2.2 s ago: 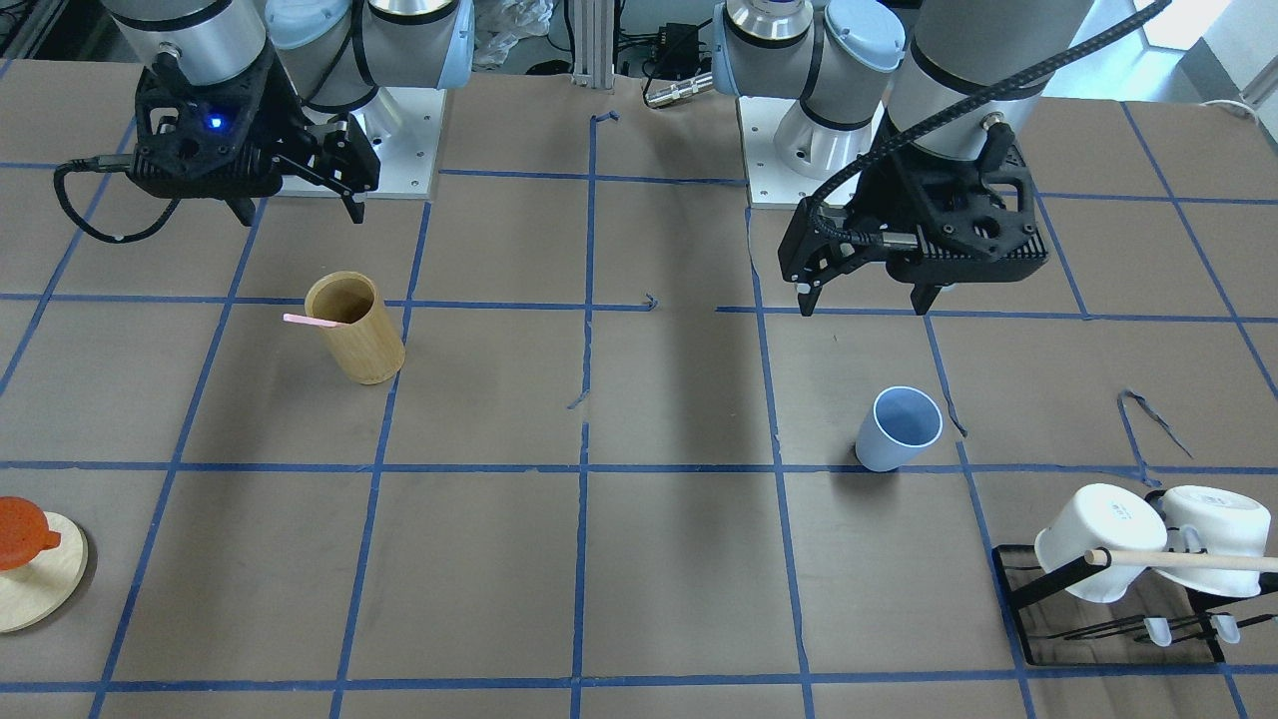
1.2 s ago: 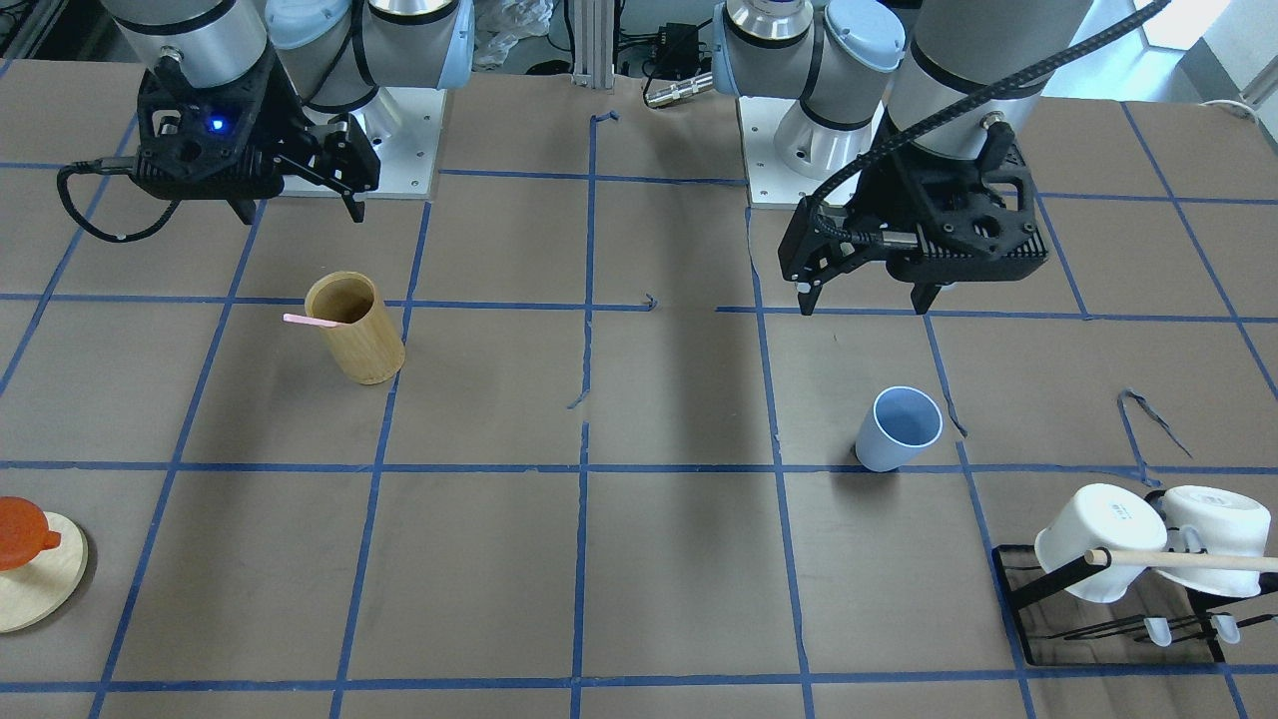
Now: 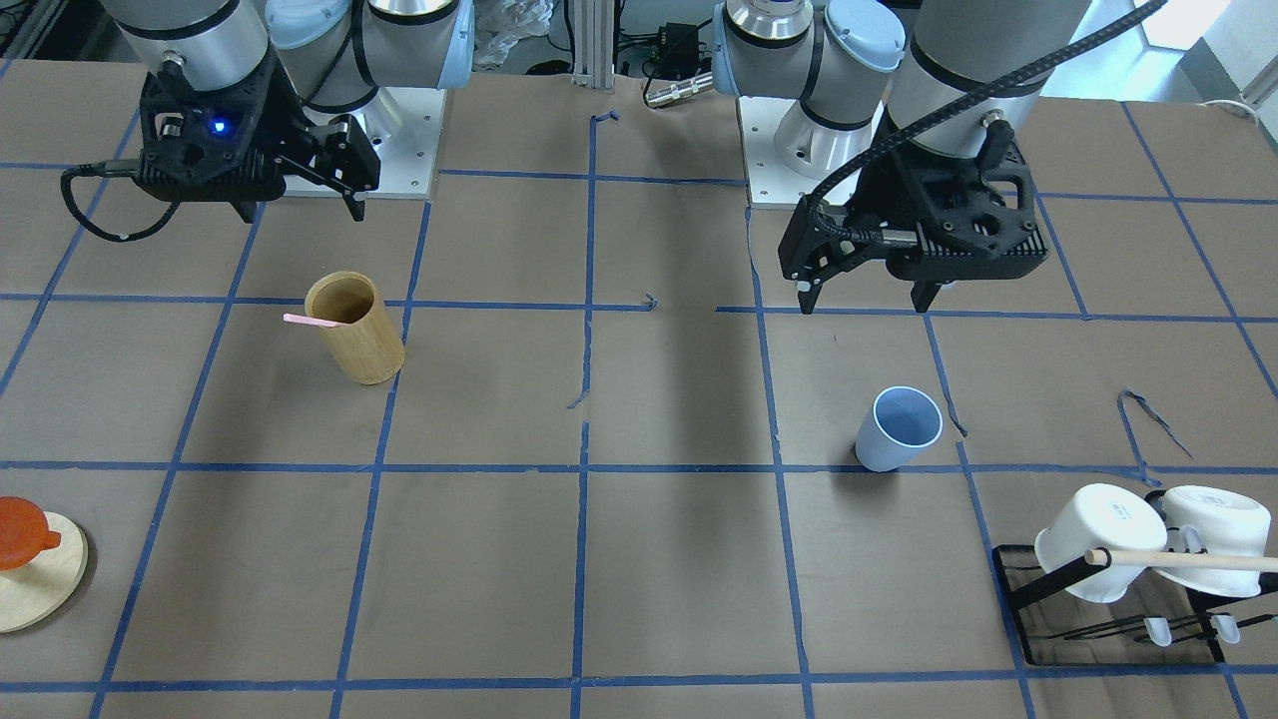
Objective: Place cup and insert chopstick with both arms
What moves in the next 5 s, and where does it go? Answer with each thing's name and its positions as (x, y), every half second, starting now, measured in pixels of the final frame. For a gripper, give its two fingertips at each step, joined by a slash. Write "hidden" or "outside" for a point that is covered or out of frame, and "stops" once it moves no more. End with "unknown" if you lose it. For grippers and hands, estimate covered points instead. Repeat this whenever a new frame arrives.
light blue cup: (899, 429) (899, 429) (899, 429) (899, 429) (899, 429) (897, 428) (894, 426) (880, 428) (824, 443) (716, 478) (607, 513)
robot's left gripper: (911, 304)/(808, 306) (911, 305)/(808, 307) (907, 304)/(805, 306) (906, 312)/(806, 314) (915, 387)/(830, 386) (908, 402)/(837, 401) (885, 411)/(847, 410) (871, 416)/(867, 416) (791, 420)/(788, 421) (664, 439)/(660, 440) (592, 506)/(588, 507)
robot's right gripper: (359, 216)/(260, 217) (359, 215)/(261, 216) (359, 215)/(261, 217) (359, 216)/(261, 217) (357, 227)/(258, 228) (346, 302)/(247, 301) (342, 320)/(256, 315) (339, 325)/(277, 321) (328, 328)/(291, 326) stops

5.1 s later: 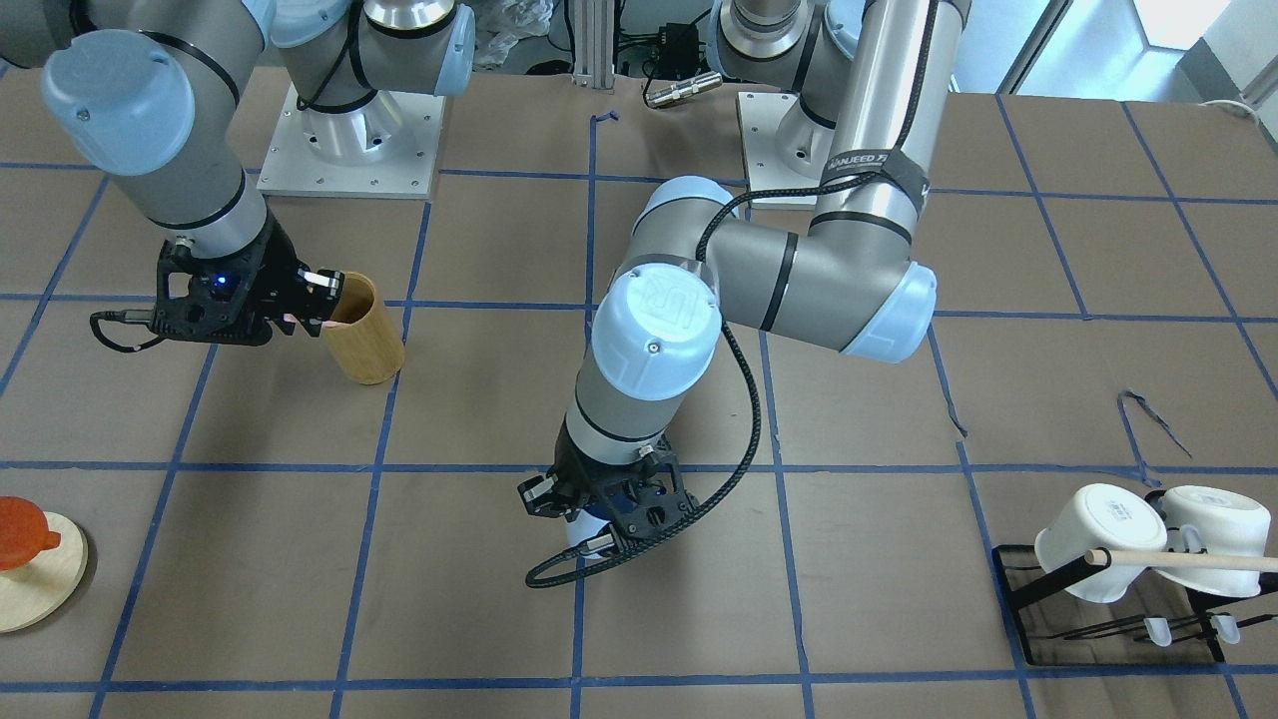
light blue cup: (593, 517) (563, 513) stops
pink chopstick: (327, 324) (327, 323) (325, 321) (317, 315) (318, 308) (437, 361) (502, 404) (517, 440) (533, 476) (535, 497) (525, 503)
robot's left gripper: (581, 508)/(577, 510) (560, 501)/(544, 507) (616, 500)/(544, 526) (679, 463)/(589, 485) (786, 375)/(691, 386) (827, 304)/(736, 311) (853, 290)/(763, 298) stops
robot's right gripper: (319, 330)/(295, 328) (313, 330)/(301, 329) (303, 325)/(294, 325) (286, 315)/(277, 314) (256, 287)/(246, 287) (380, 345)/(369, 346) (517, 372)/(506, 373) (523, 414)/(512, 415) (524, 436)/(512, 437) (545, 433)/(490, 438) (541, 390)/(436, 394)

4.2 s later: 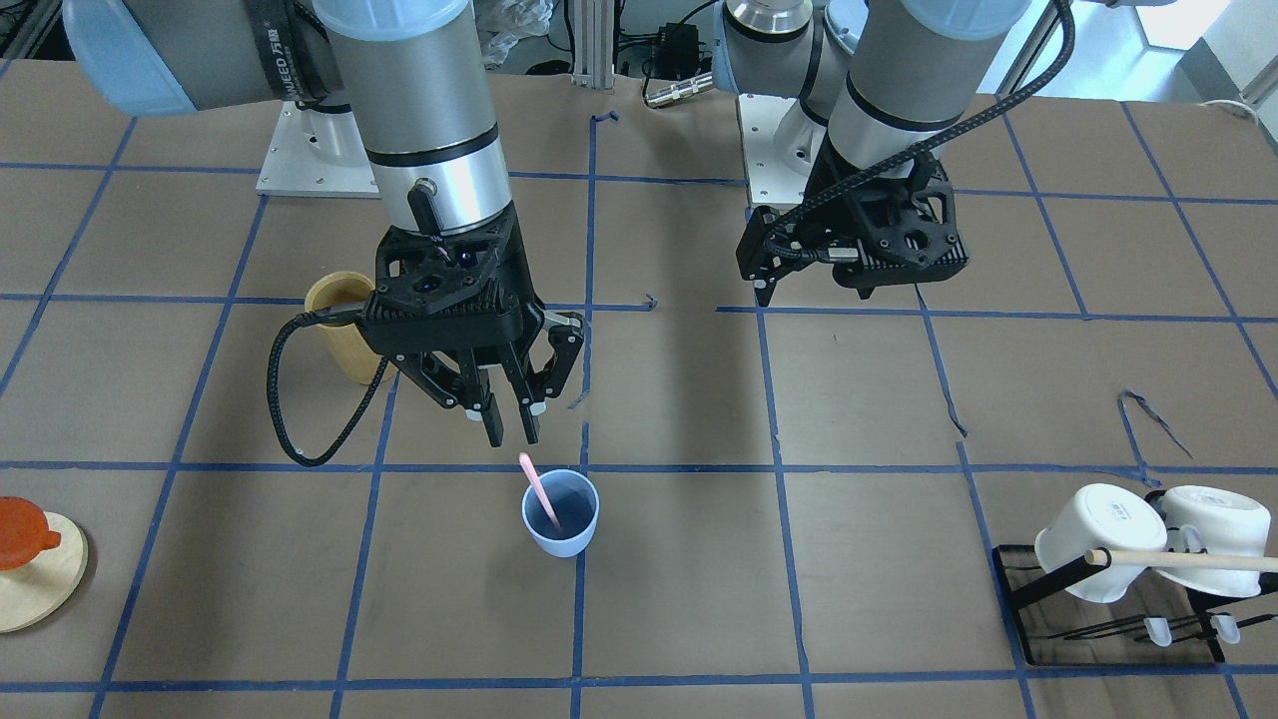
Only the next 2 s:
pink chopstick: (541, 493) (530, 500) (519, 506) stops
robot's right gripper: (531, 436)/(505, 438) (548, 428)/(478, 434) (489, 349)/(387, 348) (389, 284)/(289, 280) (377, 261)/(278, 256)

